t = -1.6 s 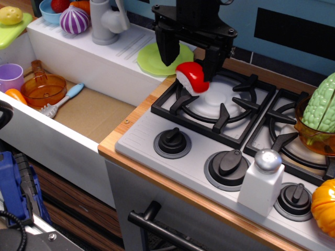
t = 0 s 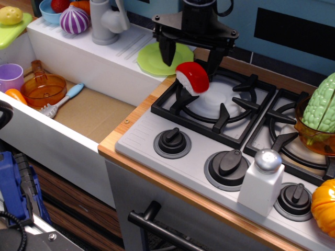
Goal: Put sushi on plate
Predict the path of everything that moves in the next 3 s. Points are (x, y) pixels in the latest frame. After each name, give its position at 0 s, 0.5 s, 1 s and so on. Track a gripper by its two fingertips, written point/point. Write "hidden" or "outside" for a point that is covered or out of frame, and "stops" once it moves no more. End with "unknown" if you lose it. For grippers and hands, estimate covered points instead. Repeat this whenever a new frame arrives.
red and white toy sushi: (192, 78) (192, 78) (193, 79) (196, 80) (196, 82) (185, 74) (168, 47)
black robot gripper: (169, 65)/(210, 76) (175, 64)/(215, 71) (178, 66)/(217, 71) (177, 72)/(215, 77) (179, 86)/(213, 88) (173, 79)/(200, 83) (157, 50)/(183, 57)

